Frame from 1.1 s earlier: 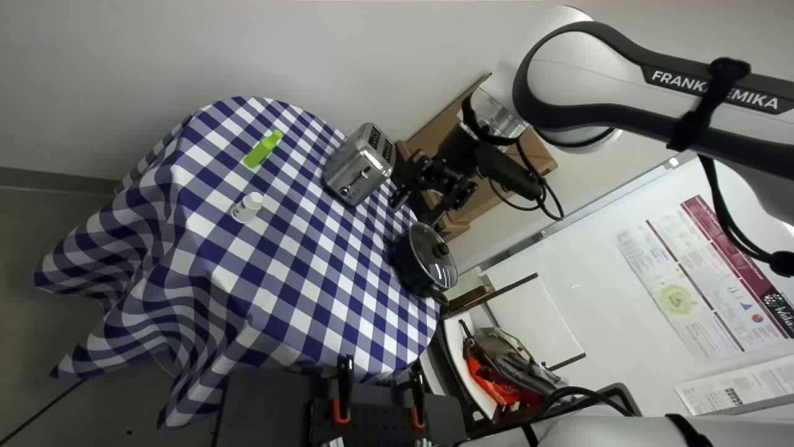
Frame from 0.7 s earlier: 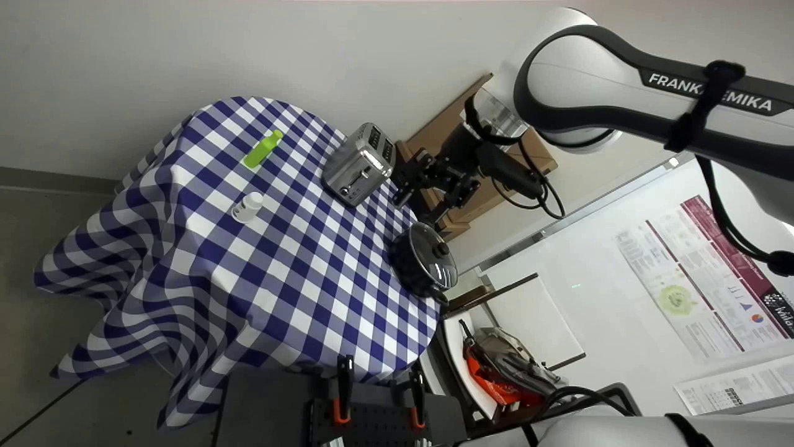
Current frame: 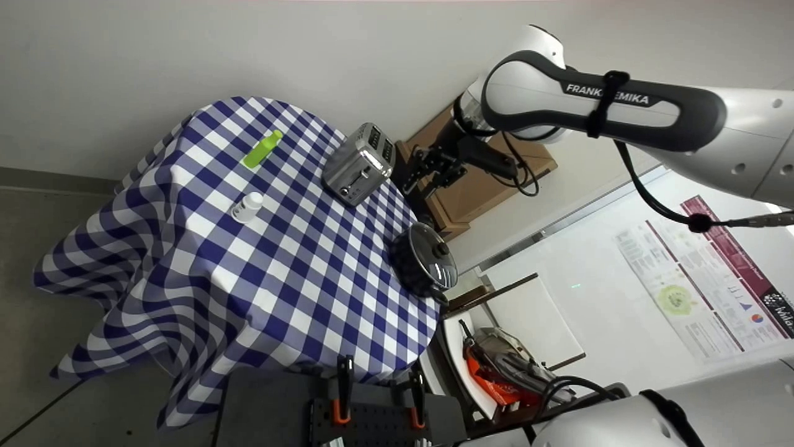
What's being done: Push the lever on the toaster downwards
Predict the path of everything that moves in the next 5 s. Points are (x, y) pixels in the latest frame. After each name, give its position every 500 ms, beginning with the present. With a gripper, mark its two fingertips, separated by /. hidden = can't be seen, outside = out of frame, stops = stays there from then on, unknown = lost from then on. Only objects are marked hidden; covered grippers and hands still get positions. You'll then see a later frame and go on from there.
toaster lever: (363, 174) (363, 174) (363, 174) (363, 174) (363, 174) (357, 181) (353, 185) stops
gripper: (424, 196)/(406, 191) (395, 180)/(395, 180) (379, 168)/(379, 168) (370, 168)/(369, 168) (364, 170)/(363, 170) (358, 178)/(358, 178) (355, 186)/(355, 186) (353, 185)/(353, 185) (363, 188)/(363, 188) (381, 216)/(379, 215) (424, 241)/(404, 229)

